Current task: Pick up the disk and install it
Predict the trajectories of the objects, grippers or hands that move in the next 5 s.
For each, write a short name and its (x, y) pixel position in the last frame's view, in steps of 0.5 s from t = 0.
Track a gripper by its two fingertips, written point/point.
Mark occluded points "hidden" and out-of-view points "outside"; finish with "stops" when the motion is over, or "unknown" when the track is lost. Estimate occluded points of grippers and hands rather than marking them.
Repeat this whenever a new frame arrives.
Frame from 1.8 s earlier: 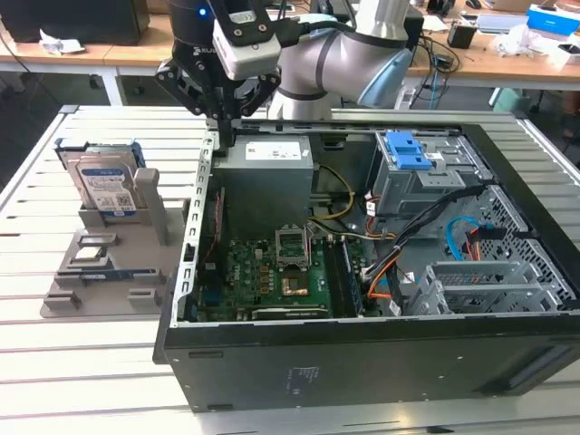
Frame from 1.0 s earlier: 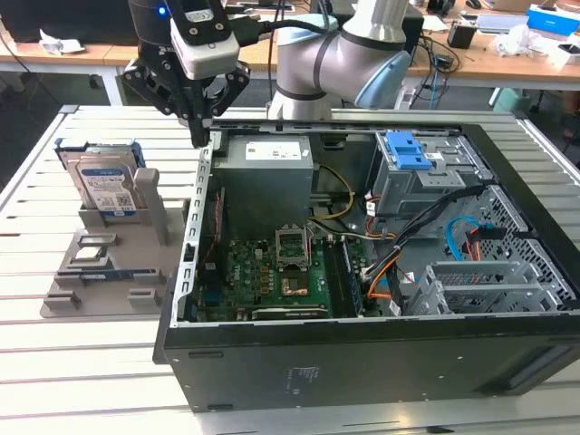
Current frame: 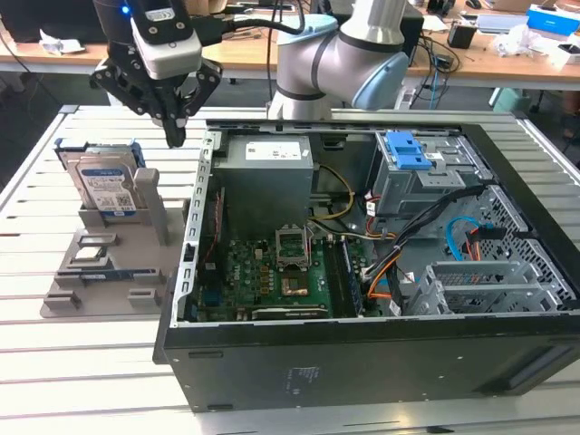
black two-finger gripper: (173, 147)/(179, 146) (163, 147)/(169, 146) (152, 147)/(159, 146) (142, 147)/(148, 146) (134, 147)/(141, 146) (128, 147)/(134, 146) (120, 147)/(127, 146) (114, 147)/(120, 146) (108, 147)/(114, 146) (96, 147)/(102, 146) (82, 147)/(89, 146)

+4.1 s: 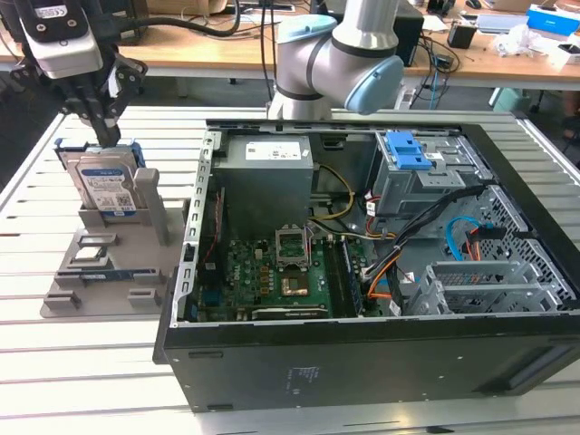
black two-finger gripper: (107, 147)/(113, 146) (93, 147)/(100, 146) (80, 147)/(86, 146) (69, 147)/(75, 146) (58, 147)/(64, 146) (49, 147)/(56, 146) (42, 146)/(49, 145) (34, 146)/(41, 145) (25, 146)/(31, 145) stops

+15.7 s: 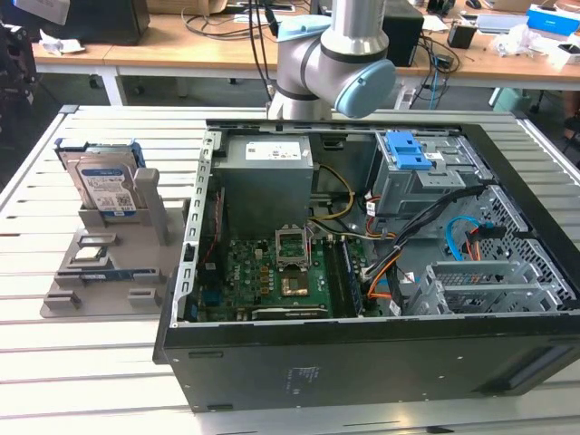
black two-finger gripper: (15, 148)/(33, 125) (19, 145)/(38, 122) (23, 142)/(44, 118) (31, 136)/(51, 113) (39, 130)/(58, 108) (44, 130)/(63, 109) (49, 132)/(66, 113) (53, 135)/(69, 116) (56, 140)/(72, 121) (59, 146)/(75, 125) (65, 151)/(80, 131)

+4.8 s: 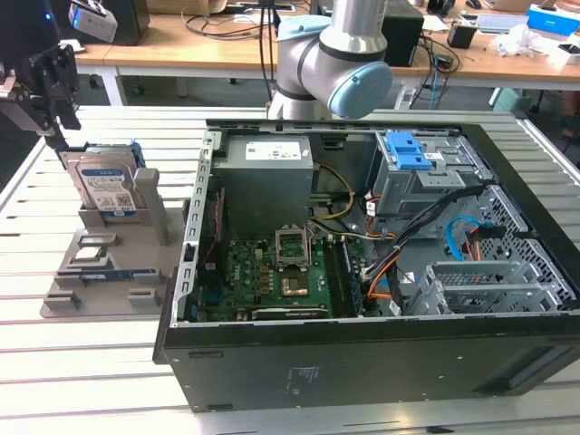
black two-finger gripper: (61, 149)/(76, 128) (71, 154)/(86, 136) (81, 160)/(95, 144) (87, 167)/(99, 150) (91, 173)/(101, 154) (94, 178)/(103, 158) (96, 178)/(102, 161) (97, 177)/(102, 163) (97, 176)/(101, 164) (97, 176)/(101, 163) (95, 171)/(99, 158)

